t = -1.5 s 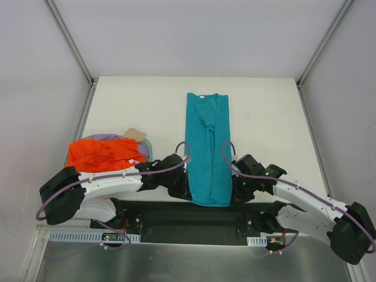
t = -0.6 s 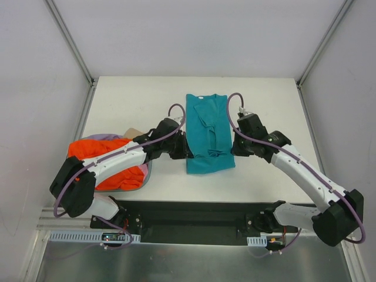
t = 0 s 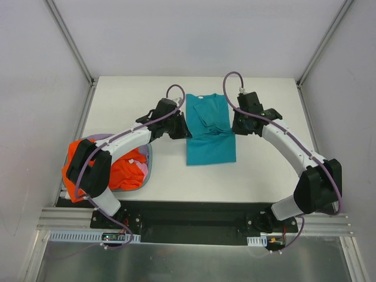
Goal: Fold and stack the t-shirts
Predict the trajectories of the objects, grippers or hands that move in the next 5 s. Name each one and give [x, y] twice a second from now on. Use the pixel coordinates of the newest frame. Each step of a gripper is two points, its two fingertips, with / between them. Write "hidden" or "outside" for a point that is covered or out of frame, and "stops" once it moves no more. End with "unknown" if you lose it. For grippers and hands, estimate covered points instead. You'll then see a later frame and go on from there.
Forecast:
teal t-shirt: [210, 130] [210, 130] [210, 129] [210, 129] [210, 129] [209, 129] [209, 129] [209, 135] [204, 166] [206, 164] [206, 153]
robot's left gripper: [191, 136]/[192, 136] [191, 133]/[193, 132] [182, 134]/[198, 130] [173, 161]/[190, 157] [183, 163]/[193, 160] [189, 161]/[189, 161] [189, 161]/[189, 161] [187, 166]/[187, 166] [180, 205]/[181, 205] [182, 193]/[183, 193] [178, 155]/[178, 155]
robot's right gripper: [234, 132]/[234, 132] [231, 129]/[232, 129] [223, 131]/[241, 134] [234, 154]/[253, 159] [231, 157]/[247, 164] [230, 158]/[245, 164] [230, 158]/[236, 161] [231, 166]/[231, 166] [229, 201]/[229, 201] [234, 194]/[234, 194] [234, 156]/[234, 156]

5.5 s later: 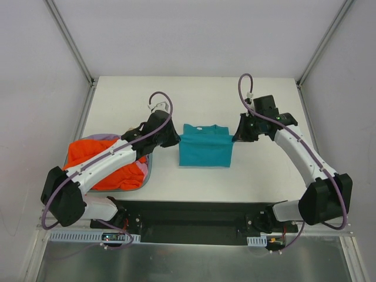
teal t-shirt: [206, 146] [209, 136] [210, 133] [210, 134] [211, 143] [214, 161] [214, 161] [213, 157] stops
robot's left gripper: [178, 138]/[179, 138] [185, 120]/[186, 120] [180, 116]/[197, 111] [192, 128]/[208, 123] [192, 147]/[206, 142] [188, 162]/[203, 160] [197, 148]/[213, 145] [193, 145]/[209, 140] [186, 133]/[203, 130] [154, 140]/[173, 137] [147, 149]/[167, 146]
robot's right gripper: [234, 140]/[234, 140] [234, 123]/[234, 123] [227, 115]/[244, 119] [212, 127]/[224, 134] [211, 137]/[223, 145] [214, 152]/[229, 156] [216, 142]/[231, 147] [213, 135]/[227, 143] [224, 125]/[241, 129] [240, 145]/[260, 148] [234, 160]/[242, 162]

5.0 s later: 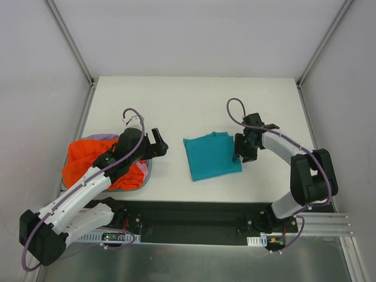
teal t-shirt: [213, 156] [211, 155] [219, 146] [241, 132] [259, 123] [271, 114] [277, 110] [275, 108] stops
robot's left gripper: [147, 149]/[167, 146] [147, 151]/[167, 147] [147, 150]/[167, 147] [146, 148]/[166, 145] [148, 147]/[168, 146] [148, 145]/[168, 144] [150, 146]/[169, 144] [150, 145]/[170, 143] [148, 140]/[168, 138] [149, 147]/[168, 144] [143, 154]/[163, 151]
robot's right gripper: [234, 159]/[243, 161] [232, 161]/[233, 161] [239, 146]/[239, 146] [263, 137]/[263, 137] [284, 127]/[284, 127] [293, 118]/[293, 119] [297, 120]/[298, 120] [290, 116]/[304, 123] [297, 102]/[315, 110] [258, 127]/[278, 132] [250, 151]/[269, 157]

